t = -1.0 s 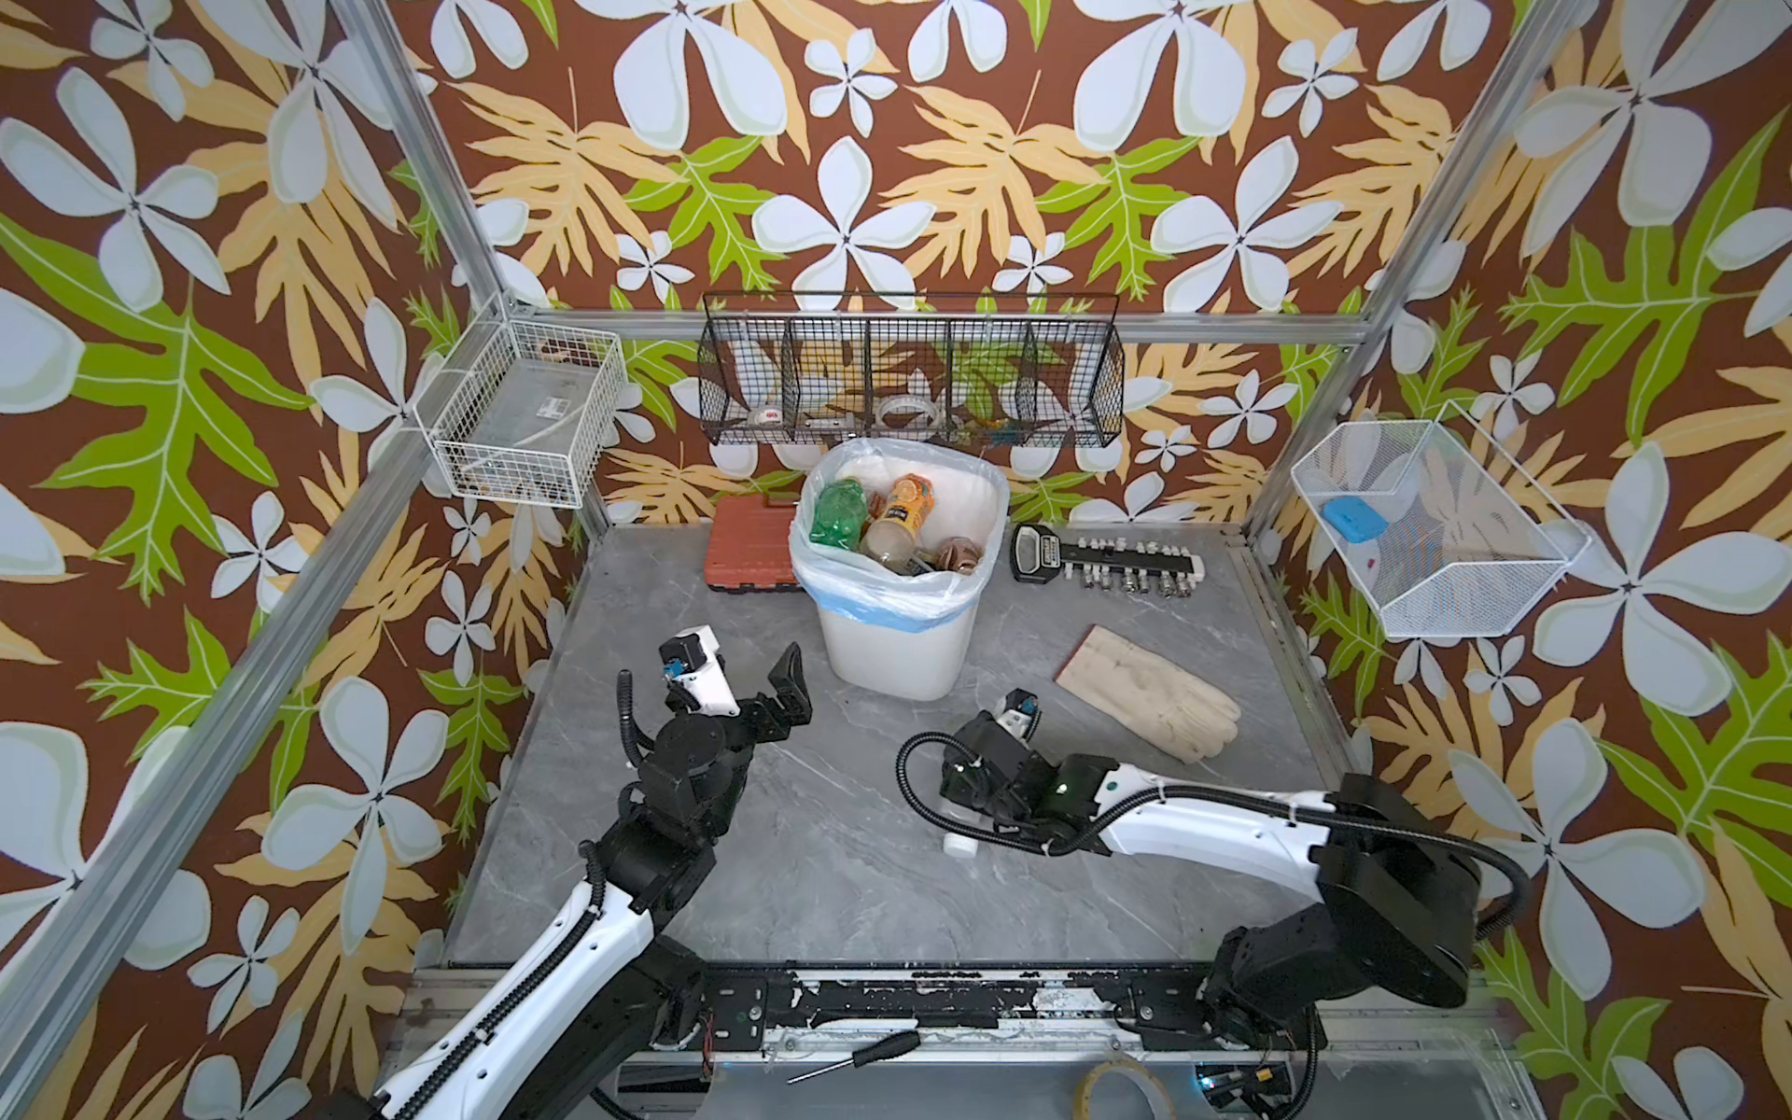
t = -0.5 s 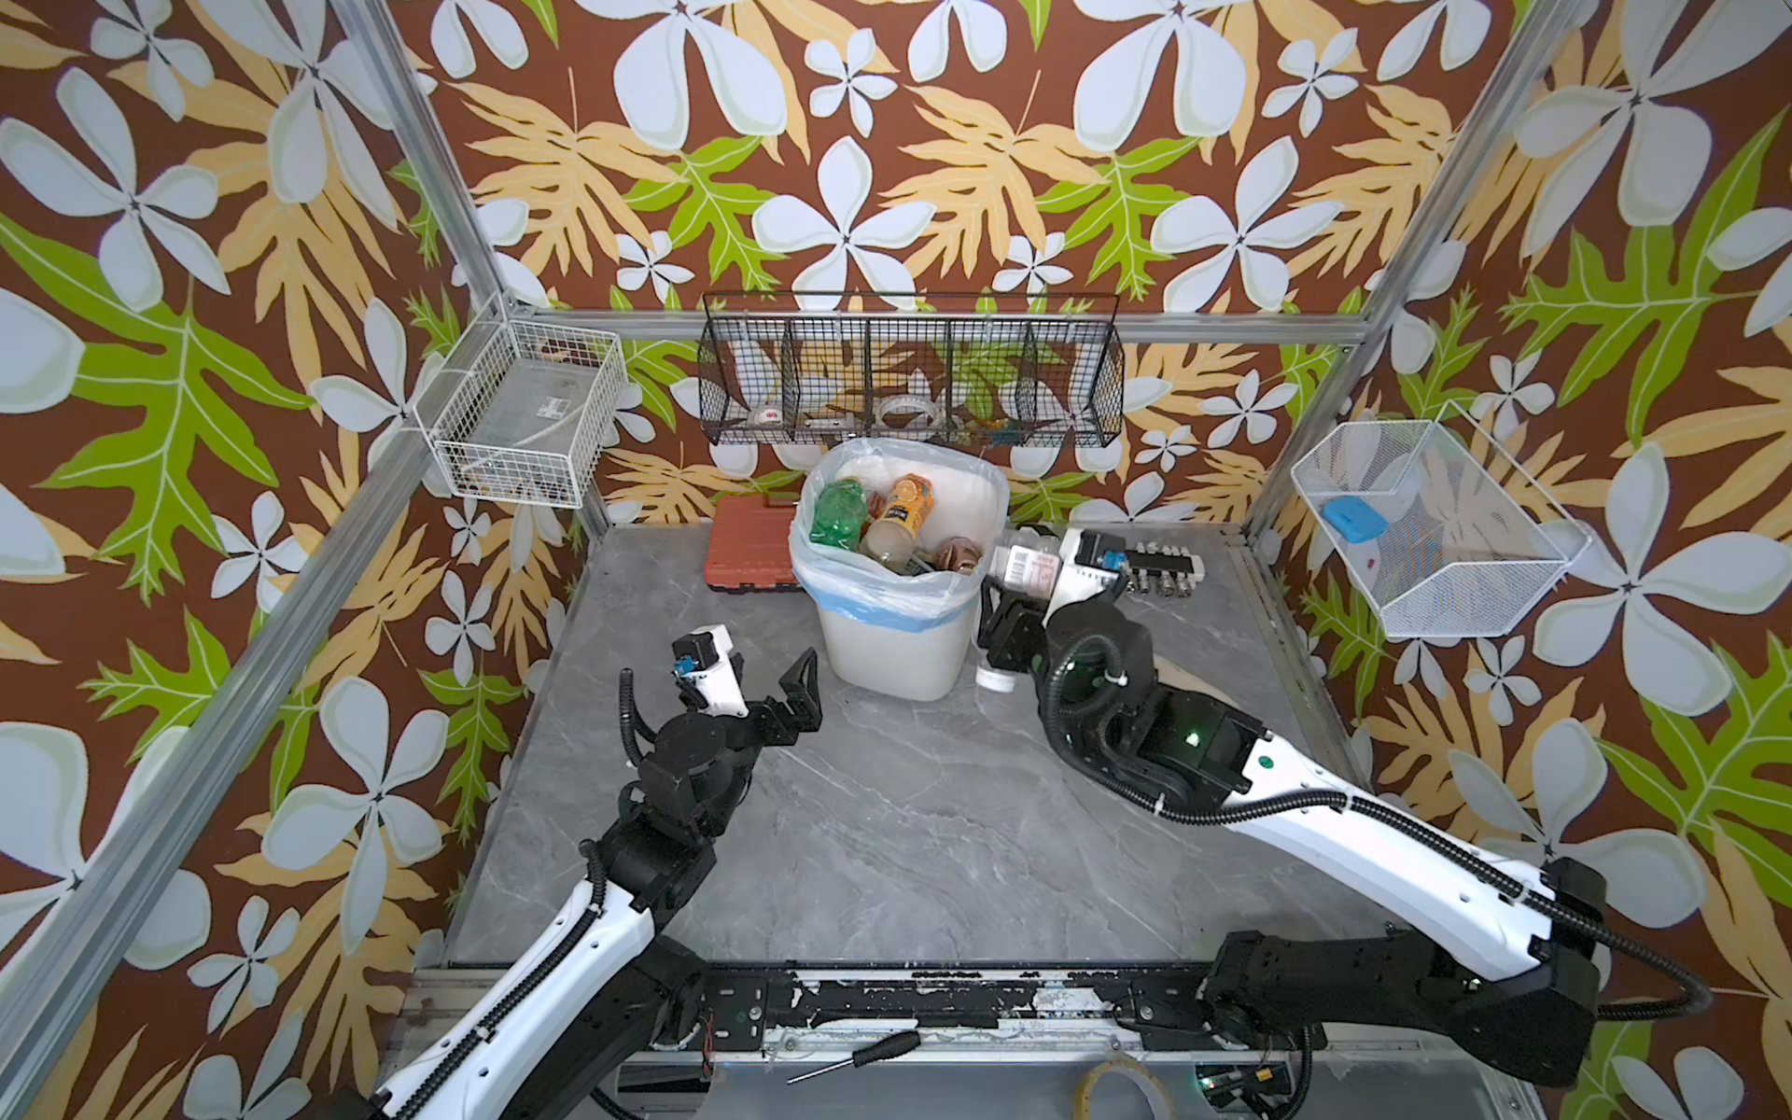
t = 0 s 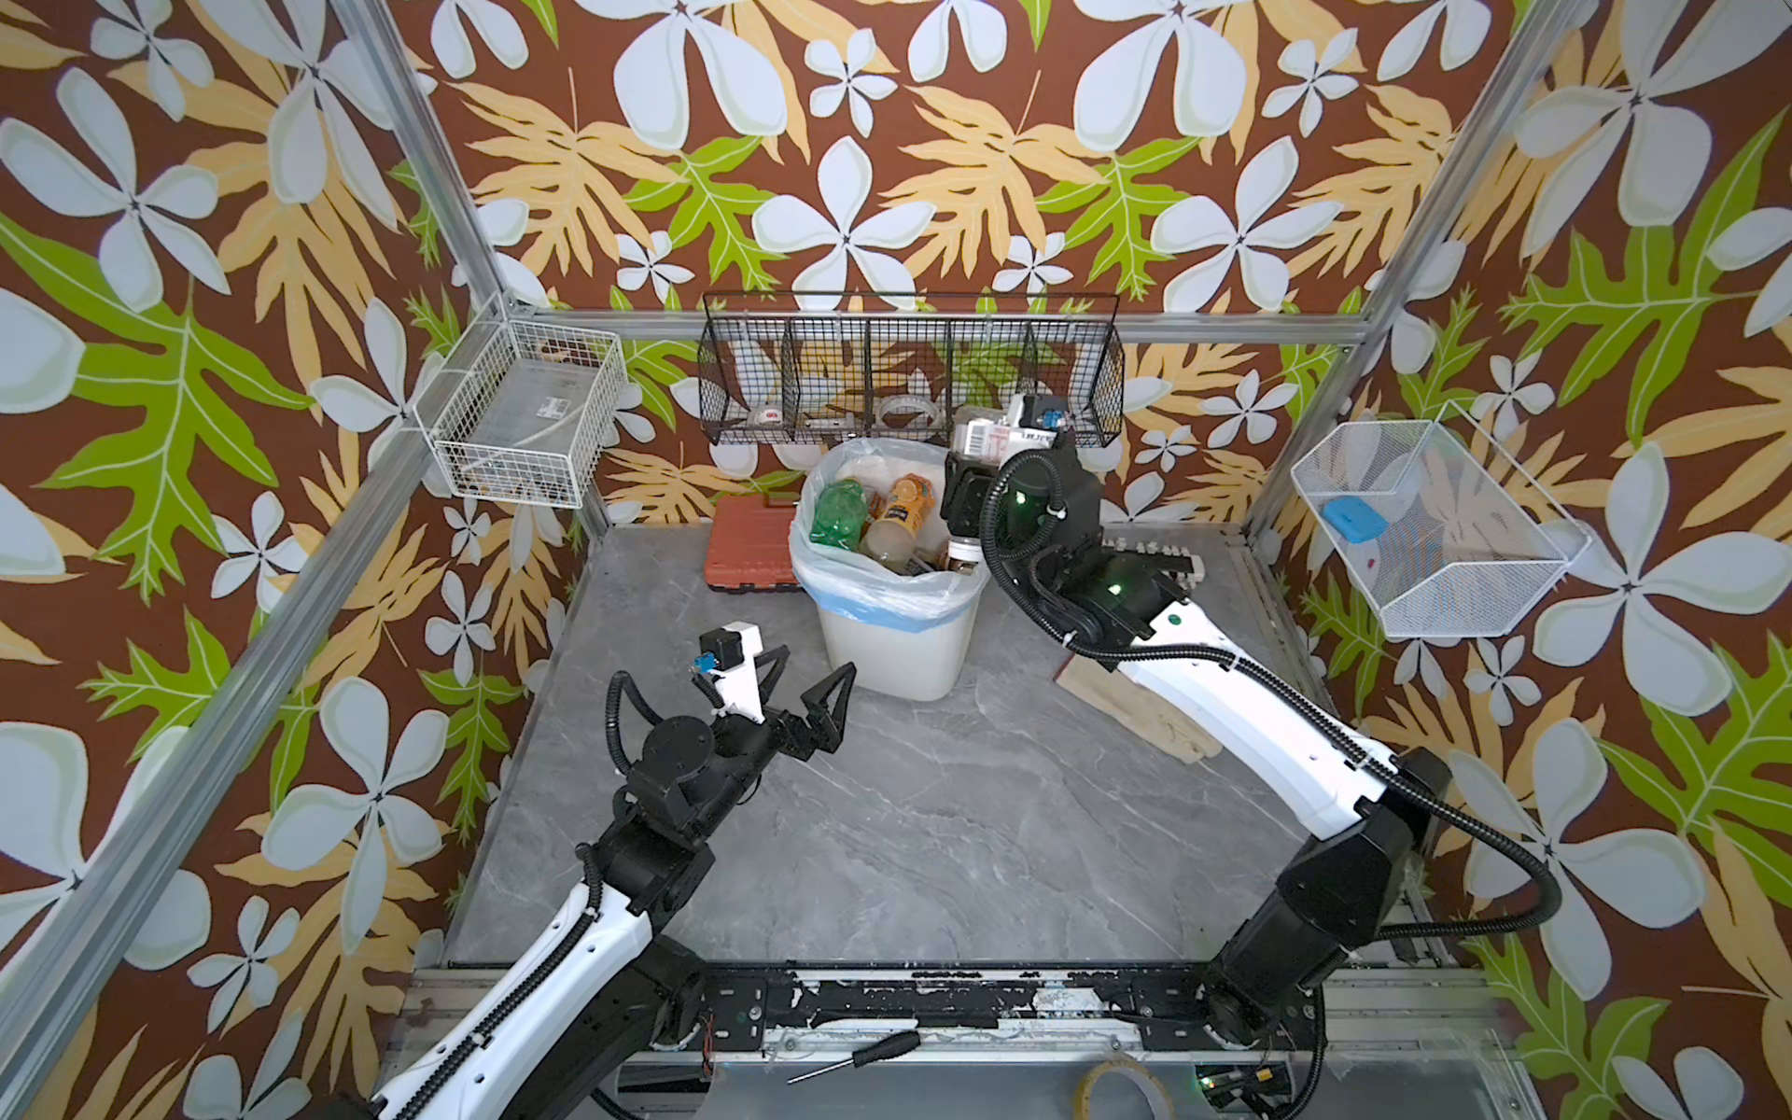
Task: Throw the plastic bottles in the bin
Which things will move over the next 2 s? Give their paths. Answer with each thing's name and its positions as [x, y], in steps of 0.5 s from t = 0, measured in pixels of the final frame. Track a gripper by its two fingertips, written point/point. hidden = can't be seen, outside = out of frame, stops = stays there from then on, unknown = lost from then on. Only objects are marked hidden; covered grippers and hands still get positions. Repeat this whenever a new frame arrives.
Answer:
robot's left gripper: [787, 650]/[852, 667] [768, 648]/[837, 659] [739, 671]/[811, 670] [634, 738]/[711, 709] [646, 691]/[719, 671]
robot's right gripper: [949, 454]/[994, 463] [960, 447]/[1029, 464] [1129, 643]/[1206, 666] [1165, 719]/[1245, 740] [1165, 691]/[1238, 706]

